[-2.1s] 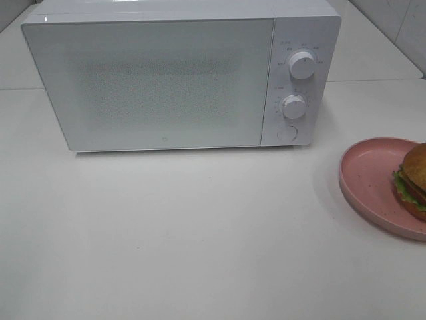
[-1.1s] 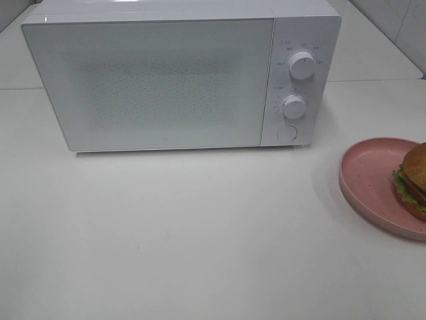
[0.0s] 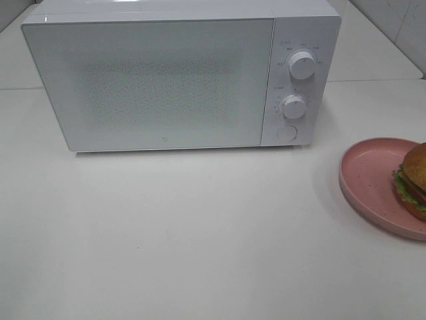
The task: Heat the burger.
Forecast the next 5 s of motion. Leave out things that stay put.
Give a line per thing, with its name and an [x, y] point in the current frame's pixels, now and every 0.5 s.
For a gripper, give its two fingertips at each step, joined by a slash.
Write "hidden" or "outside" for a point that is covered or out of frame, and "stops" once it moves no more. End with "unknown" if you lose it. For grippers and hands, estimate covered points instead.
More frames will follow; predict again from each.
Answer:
right gripper: outside outside outside outside outside [361, 124]/[364, 78] [301, 146]/[300, 113] [285, 143]/[287, 131] [279, 136]/[280, 131] [274, 126]/[275, 123] [282, 138]/[284, 135]

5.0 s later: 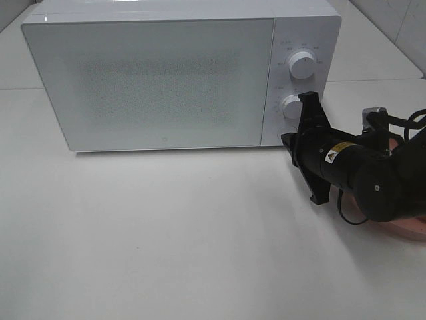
white microwave door: [157, 85] [157, 85] [157, 85] [157, 85] [151, 92] [135, 112] [118, 132] [106, 145] stops
right gripper: [282, 139]/[284, 135] [283, 134]/[284, 130] [283, 134]/[284, 131] [282, 135]/[284, 131] [282, 134]/[283, 130] [282, 128]/[283, 125] [281, 123]/[283, 119] [274, 122]/[276, 117] [252, 128]/[254, 122] [247, 152]/[249, 146] [265, 164]/[271, 159]

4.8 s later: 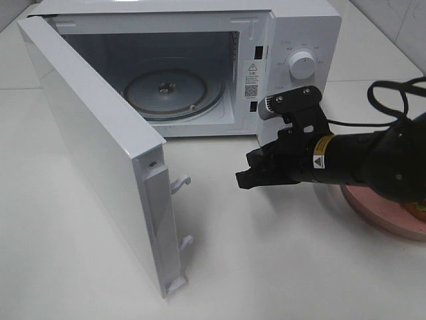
pink plate: [407, 189] [407, 189] [407, 189] [407, 189] [407, 189] [409, 188] [412, 186] [414, 185] [412, 185] [389, 188] [366, 192]
burger: [423, 181] [423, 181] [423, 181] [423, 181] [423, 181] [424, 181] [425, 179] [425, 177] [422, 176] [403, 171] [385, 167]
right gripper: [248, 160]/[251, 154] [299, 171]/[311, 170] [301, 195]/[318, 189] [322, 200]/[358, 186] [334, 206]/[379, 187] [341, 211]/[375, 193] [356, 210]/[372, 197] [364, 209]/[372, 199] [365, 210]/[373, 201] [355, 214]/[361, 204] [346, 219]/[350, 207]

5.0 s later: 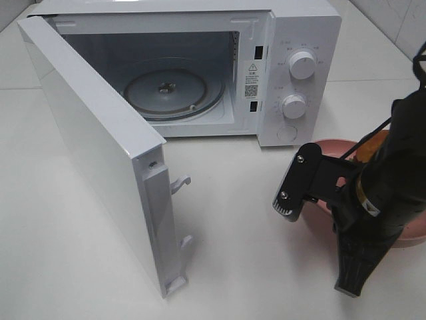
pink plate: [366, 192] [331, 188] [294, 181] [262, 183] [254, 180] [232, 165] [213, 149] [201, 146] [200, 135] [191, 123] [176, 110]
burger: [385, 167] [343, 157] [302, 148] [264, 147] [256, 143] [230, 127] [209, 112] [196, 113] [198, 102] [190, 91] [178, 80]
right gripper: [346, 219]/[350, 207] [340, 207]/[342, 195] [324, 199]/[325, 187] [308, 203]/[309, 191] [302, 200]/[303, 189] [278, 189]/[279, 178] [252, 173]/[253, 162] [235, 165]/[237, 155] [235, 152]/[236, 142] [222, 137]/[224, 127] [204, 122]/[205, 113]

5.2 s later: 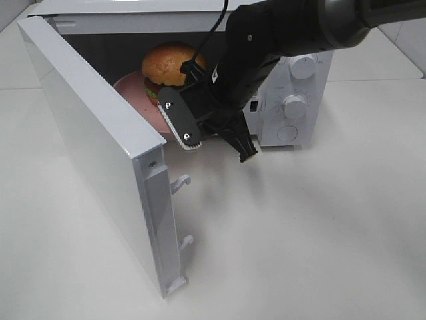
pink plate: [170, 104] [167, 95] [173, 91] [170, 94] stops
burger: [174, 75] [173, 69] [181, 66] [179, 69] stops
right gripper: [197, 117]/[198, 108] [186, 112]/[187, 104] [182, 112]/[183, 103] [179, 116]/[181, 107] [175, 117]/[185, 110] [177, 123]/[199, 119] [188, 132]/[217, 121] [199, 141]/[236, 124] [259, 129]/[304, 115] [353, 103]/[405, 99] [422, 127]/[425, 125]

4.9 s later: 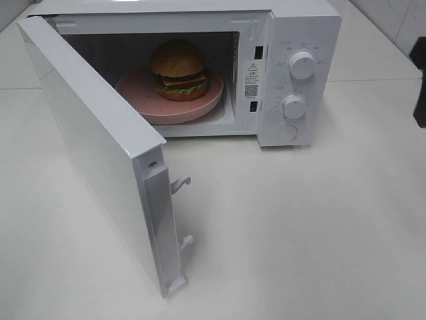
white microwave door: [106, 145] [106, 145] [106, 145] [106, 145] [106, 145] [106, 145] [106, 145] [106, 145] [134, 125] [157, 88] [157, 85]
left gripper: outside outside outside outside outside outside outside [35, 131]/[37, 122] [90, 124]/[91, 117] [154, 107]/[156, 100] [220, 95]/[221, 89]

